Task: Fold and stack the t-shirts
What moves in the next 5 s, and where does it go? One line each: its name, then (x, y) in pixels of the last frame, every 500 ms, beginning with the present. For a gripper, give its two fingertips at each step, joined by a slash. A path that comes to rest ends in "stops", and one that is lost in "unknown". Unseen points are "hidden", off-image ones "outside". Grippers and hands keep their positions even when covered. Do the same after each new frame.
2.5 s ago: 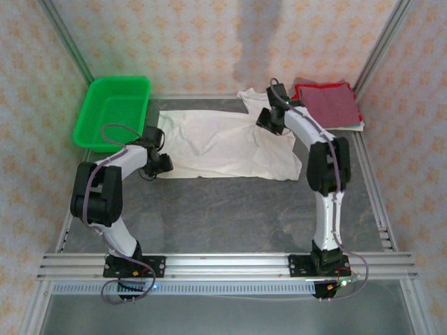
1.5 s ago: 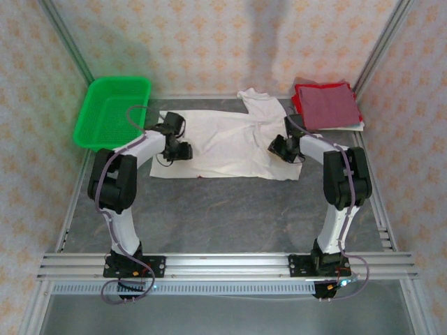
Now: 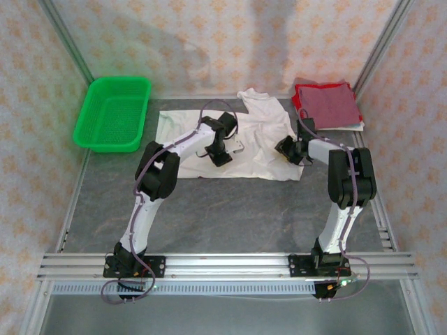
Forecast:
white t-shirt: (229, 142) (230, 141) (231, 141) (232, 141) (237, 152) (239, 158) (239, 159) (239, 160) stops
robot's left gripper: (221, 163)/(221, 163) (221, 152)/(221, 152) (212, 146)/(216, 152) (172, 152)/(181, 151) (159, 183)/(167, 180) (156, 185)/(164, 181) (171, 160)/(179, 157) (167, 181)/(174, 178) (162, 179)/(170, 175) (163, 142)/(172, 139) (160, 127)/(174, 123)
robot's right gripper: (278, 150)/(283, 155) (280, 149)/(285, 154) (280, 149)/(285, 154) (282, 148)/(287, 153) (286, 165)/(292, 171) (289, 171)/(295, 178) (277, 137)/(284, 142) (275, 101)/(281, 107) (271, 99)/(278, 106) (270, 101)/(271, 102) (275, 97)/(275, 97)

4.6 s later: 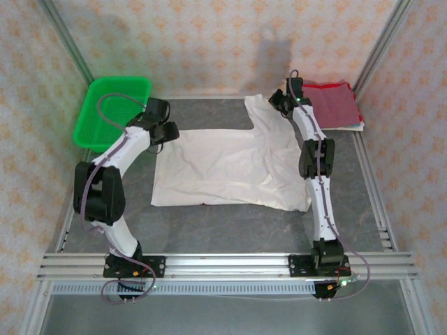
robot's left gripper: (162, 136)/(173, 133) (161, 127)/(174, 124) (159, 128)/(173, 126) (160, 130)/(169, 128) (168, 127)/(168, 127) (162, 124)/(162, 124) (162, 135)/(162, 135) (160, 137)/(160, 137) (161, 140)/(161, 140) (160, 149)/(161, 149) (152, 165)/(161, 164)
robot's right gripper: (271, 101)/(271, 101) (277, 91)/(277, 91) (288, 76)/(288, 76) (291, 86)/(291, 86) (290, 86)/(290, 86) (294, 94)/(294, 94) (296, 105)/(296, 105) (298, 111)/(298, 111) (299, 118)/(299, 118) (300, 125)/(300, 125) (301, 150)/(305, 153)

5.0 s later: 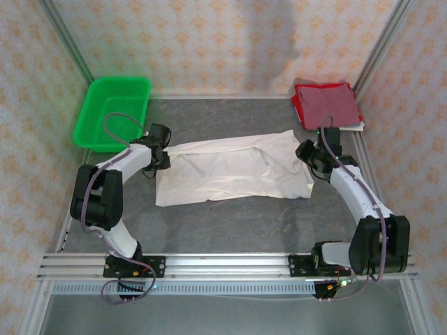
robot's left gripper: (152, 165)/(161, 164) (170, 153)/(179, 153) (176, 155)/(185, 155) (177, 156)/(187, 156) (177, 158)/(186, 158) (173, 162)/(182, 162) (172, 161)/(182, 162) (186, 162)/(196, 164) (236, 175)/(245, 182) (239, 170)/(245, 175) (239, 170)/(245, 174)
robot's right gripper: (301, 150)/(305, 153) (287, 130)/(295, 134) (292, 145)/(300, 149) (297, 142)/(297, 142) (289, 149)/(289, 149) (278, 165)/(278, 165) (269, 179)/(281, 179) (287, 177)/(295, 184) (287, 177)/(287, 177) (299, 169)/(299, 170) (299, 176)/(305, 180)

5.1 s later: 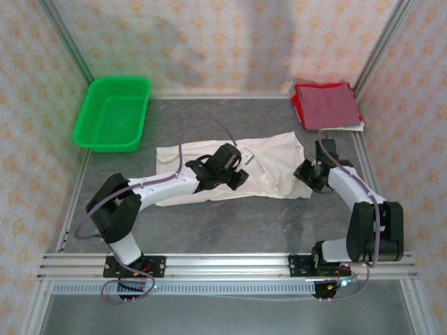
robot's left gripper: (239, 170)/(245, 174) (257, 172)/(265, 179) (274, 181)/(282, 189) (275, 184)/(275, 184) (267, 188)/(267, 188) (261, 191)/(269, 195) (224, 144)/(236, 147) (195, 145)/(203, 151) (202, 143)/(207, 150) (206, 146)/(207, 147) (205, 144)/(205, 144)
robot's right gripper: (298, 175)/(304, 180) (299, 183)/(299, 183) (300, 187)/(300, 187) (300, 187)/(300, 187) (300, 184)/(300, 184) (298, 187)/(303, 191) (295, 151)/(304, 156) (273, 155)/(279, 158) (276, 160)/(281, 163) (278, 162)/(284, 165) (280, 162)/(285, 165)

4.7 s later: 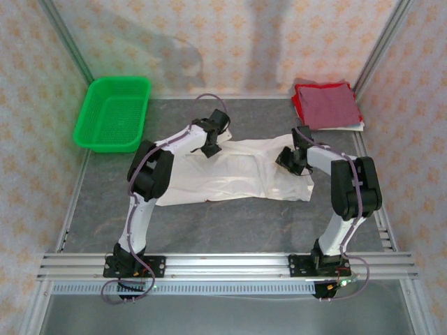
robot's left gripper: (206, 147)/(207, 147) (201, 142)/(208, 152) (206, 143)/(210, 150) (207, 145)/(207, 145) (207, 149)/(207, 149) (200, 154)/(207, 165) (163, 142)/(174, 146) (163, 151)/(175, 161) (166, 154)/(173, 162) (159, 155)/(159, 155) (162, 152)/(162, 152)

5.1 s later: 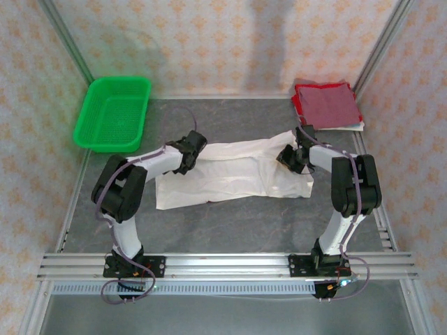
white t-shirt: (235, 170) (237, 172) (239, 172) (240, 173) (241, 173) (242, 173) (235, 169) (216, 163) (212, 162) (212, 162) (208, 161)
robot's left gripper: (162, 155)/(162, 155) (165, 165)/(165, 165) (169, 170)/(169, 170) (167, 170)/(168, 175) (173, 160)/(180, 175) (170, 144)/(180, 149) (172, 165)/(180, 167) (174, 198)/(182, 197) (175, 174)/(183, 174) (175, 155)/(179, 154) (178, 178)/(181, 177)
robot's right gripper: (280, 161)/(284, 164) (283, 161)/(287, 164) (284, 160)/(288, 163) (284, 159)/(290, 163) (286, 157)/(292, 163) (287, 158)/(292, 163) (279, 152)/(285, 158) (248, 127)/(252, 132) (254, 122)/(260, 128) (258, 149)/(264, 153) (246, 126)/(250, 130)

